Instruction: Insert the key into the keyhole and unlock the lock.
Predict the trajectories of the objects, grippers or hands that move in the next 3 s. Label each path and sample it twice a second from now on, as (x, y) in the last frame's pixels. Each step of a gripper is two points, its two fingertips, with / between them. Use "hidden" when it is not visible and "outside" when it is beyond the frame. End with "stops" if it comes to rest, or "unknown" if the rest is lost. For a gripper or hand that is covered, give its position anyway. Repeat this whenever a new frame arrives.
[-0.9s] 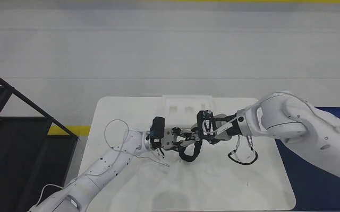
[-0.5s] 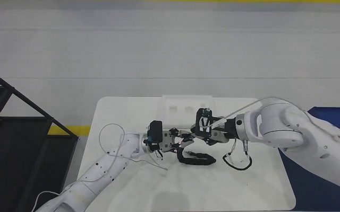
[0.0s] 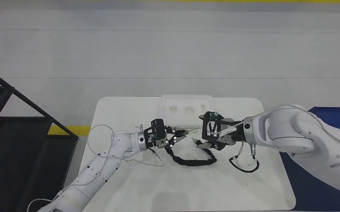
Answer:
small silver key with ring: (192, 130) (186, 142) (187, 140) stops
robot's left gripper: (186, 132)/(186, 134) (178, 142)/(178, 143) (178, 136)/(178, 155) (178, 104)/(180, 134) (154, 61)/(163, 90) (150, 56)/(158, 86) (150, 56)/(158, 86)
robot's right gripper: (198, 150)/(201, 119) (202, 161)/(204, 120) (199, 161)/(199, 122) (197, 133)/(202, 97) (201, 113)/(202, 77) (198, 109)/(201, 74) (198, 109)/(201, 74)

